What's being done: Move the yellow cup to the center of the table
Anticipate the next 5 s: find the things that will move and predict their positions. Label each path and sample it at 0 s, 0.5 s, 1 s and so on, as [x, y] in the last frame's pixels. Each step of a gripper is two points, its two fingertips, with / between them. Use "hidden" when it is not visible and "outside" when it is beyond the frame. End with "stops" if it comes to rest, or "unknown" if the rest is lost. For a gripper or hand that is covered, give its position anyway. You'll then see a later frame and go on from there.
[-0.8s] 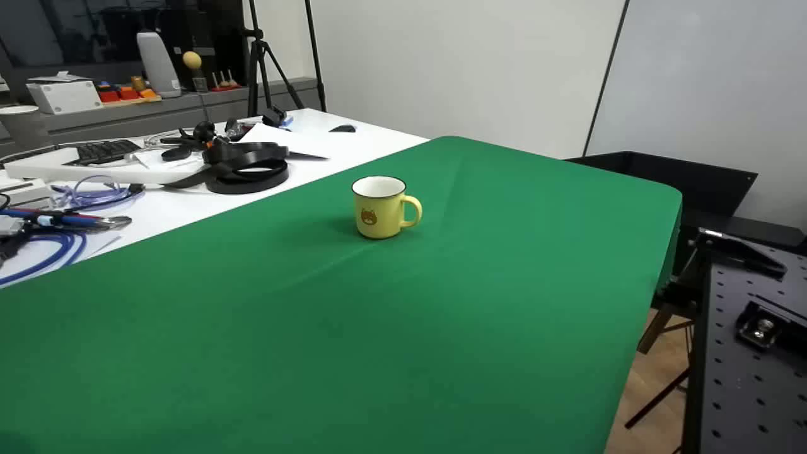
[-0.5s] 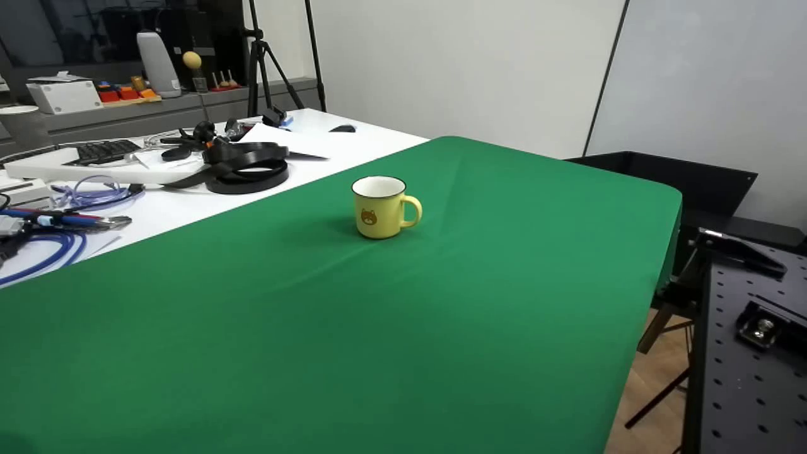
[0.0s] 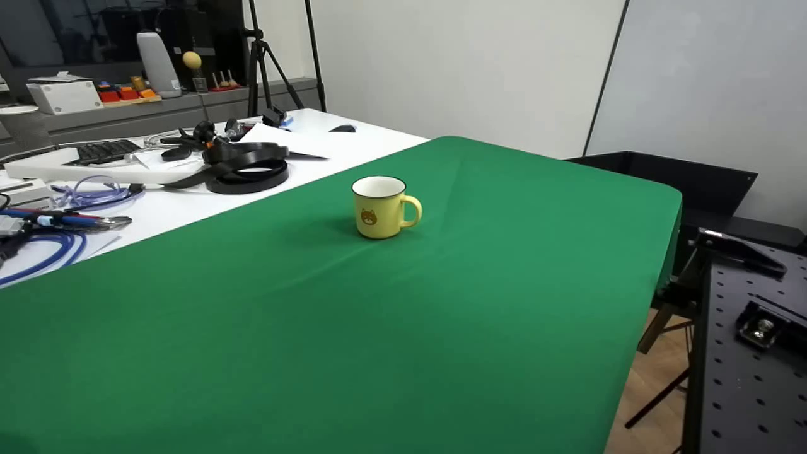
black gripper: outside outside outside [456, 28]/[469, 16] [409, 88]/[414, 71] [395, 103]/[401, 84] [378, 145]/[386, 126] [365, 179]/[375, 161] [369, 186]/[375, 173] [373, 194]/[375, 186] [384, 201]/[384, 196]

